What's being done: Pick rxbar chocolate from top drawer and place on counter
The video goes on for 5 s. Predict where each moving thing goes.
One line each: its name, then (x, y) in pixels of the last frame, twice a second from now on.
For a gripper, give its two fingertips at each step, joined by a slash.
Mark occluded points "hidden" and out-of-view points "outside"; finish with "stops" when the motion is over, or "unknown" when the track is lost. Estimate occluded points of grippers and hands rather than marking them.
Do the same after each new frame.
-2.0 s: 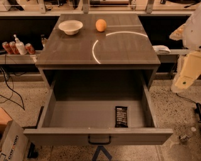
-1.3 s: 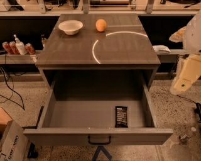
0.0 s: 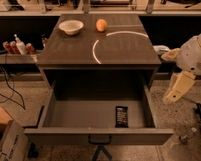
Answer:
robot gripper with yellow fingers: (165, 102)/(162, 57) (155, 109)/(155, 66) (142, 115)/(146, 75) (135, 115)/(140, 78) (131, 116)/(136, 80) (125, 118)/(133, 84) (120, 120)/(129, 87) (116, 121)/(126, 89) (114, 123)/(125, 92) (114, 125)/(125, 95) (116, 126)/(127, 98)

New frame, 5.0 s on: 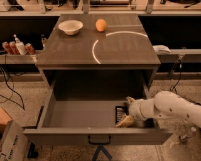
black rxbar chocolate bar: (121, 117) (121, 116) (121, 115) (121, 112) (121, 104) (125, 91) (128, 72) (126, 52) (122, 40) (120, 42) (118, 45)
robot gripper with yellow fingers: (116, 126)/(127, 98) (116, 122)/(125, 103) (116, 121)/(123, 105) (118, 112)/(123, 101) (123, 95)/(123, 92) (128, 82)/(128, 79) (132, 64)/(132, 61) (130, 43)/(131, 40) (126, 31)/(127, 28) (123, 33)/(123, 30) (120, 35)/(122, 30)

